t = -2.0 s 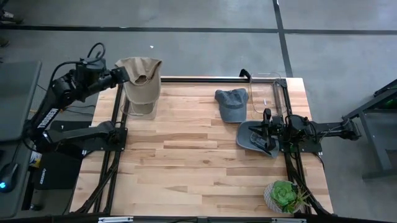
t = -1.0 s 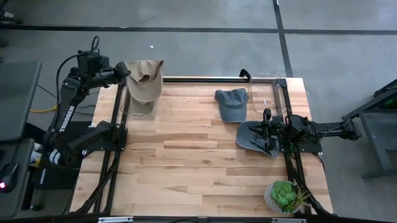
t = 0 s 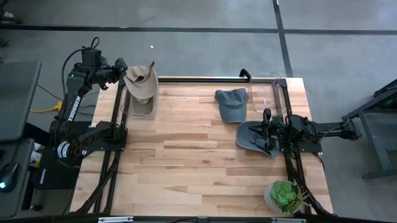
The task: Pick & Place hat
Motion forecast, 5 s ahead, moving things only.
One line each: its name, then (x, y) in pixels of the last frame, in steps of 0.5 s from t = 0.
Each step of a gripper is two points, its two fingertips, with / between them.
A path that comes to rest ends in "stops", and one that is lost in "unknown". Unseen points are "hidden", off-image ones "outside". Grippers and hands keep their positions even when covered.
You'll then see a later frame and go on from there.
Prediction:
beige baseball cap: (141, 81) (141, 82) (140, 86) (142, 87) (147, 84) (153, 80) (155, 77) (153, 78) (151, 79) (145, 87) (147, 92)
robot's left gripper: (126, 73)/(126, 73) (126, 74)/(126, 74) (125, 77)/(125, 77) (128, 80)/(128, 80) (140, 75)/(140, 75) (151, 67)/(151, 67) (143, 69)/(143, 69) (140, 70)/(140, 70) (135, 74)/(135, 74) (130, 77)/(130, 77) (134, 83)/(134, 83)

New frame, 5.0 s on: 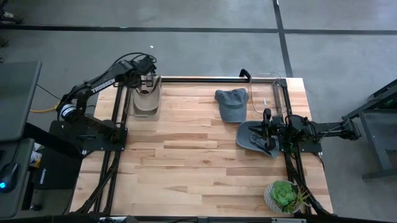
robot's left gripper: (134, 83)/(134, 83) (135, 84)/(135, 84) (136, 85)/(136, 85) (137, 86)/(139, 87) (135, 86)/(142, 88) (133, 80)/(139, 81) (135, 77)/(135, 77) (131, 76)/(131, 76) (133, 74)/(133, 74) (130, 78)/(130, 78) (133, 82)/(133, 82)

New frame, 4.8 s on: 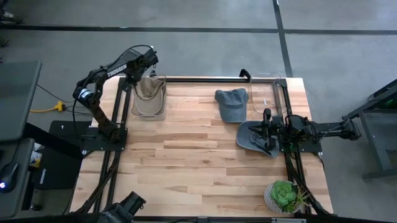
robot's left gripper: (131, 81)/(131, 81) (137, 84)/(137, 84) (134, 78)/(134, 78) (145, 71)/(145, 71) (163, 82)/(163, 82) (174, 100)/(174, 100) (172, 117)/(172, 117) (159, 126)/(159, 126) (155, 127)/(155, 127) stops

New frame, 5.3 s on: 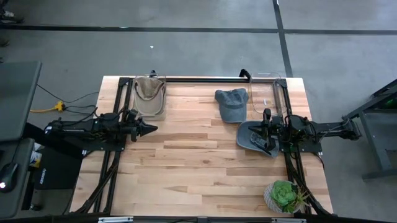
robot's right gripper: (248, 128)/(248, 127) (248, 127)/(248, 127) (249, 124)/(249, 124) (253, 116)/(255, 112) (247, 113)/(250, 106) (245, 118)/(248, 112) (251, 135)/(255, 131) (258, 154)/(262, 149) (256, 154)/(261, 149) (255, 154)/(264, 150) (254, 159)/(263, 152)

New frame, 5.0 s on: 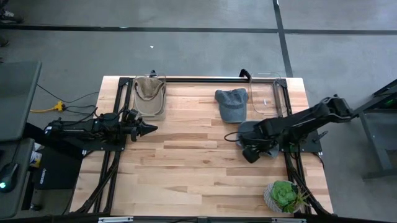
blue baseball cap: (258, 138) (258, 138) (258, 138) (258, 138) (258, 138) (259, 138) (251, 140) (243, 143) (238, 140) (236, 137) (234, 128)
robot's right gripper: (254, 159)/(263, 152) (254, 156)/(262, 147) (256, 155)/(263, 145) (258, 154)/(265, 144) (256, 153)/(262, 145) (256, 151)/(261, 145) (253, 154)/(255, 151) (242, 155)/(242, 154) (238, 153)/(238, 152) (235, 150)/(235, 149) (234, 142)/(234, 141)

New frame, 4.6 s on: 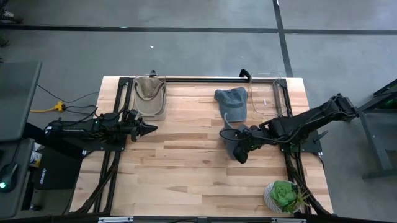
blue baseball cap: (236, 137) (234, 126) (248, 97) (268, 82) (262, 79) (261, 80) (264, 86) (267, 92) (270, 94) (273, 89) (274, 89)
robot's right gripper: (235, 149)/(235, 148) (235, 138)/(235, 138) (252, 108)/(253, 108) (269, 99)/(270, 99) (271, 90)/(271, 89) (274, 91)/(274, 91) (271, 102)/(271, 102) (269, 105)/(269, 105) (271, 102)/(272, 102) (272, 96)/(272, 96) (273, 96)/(273, 96)

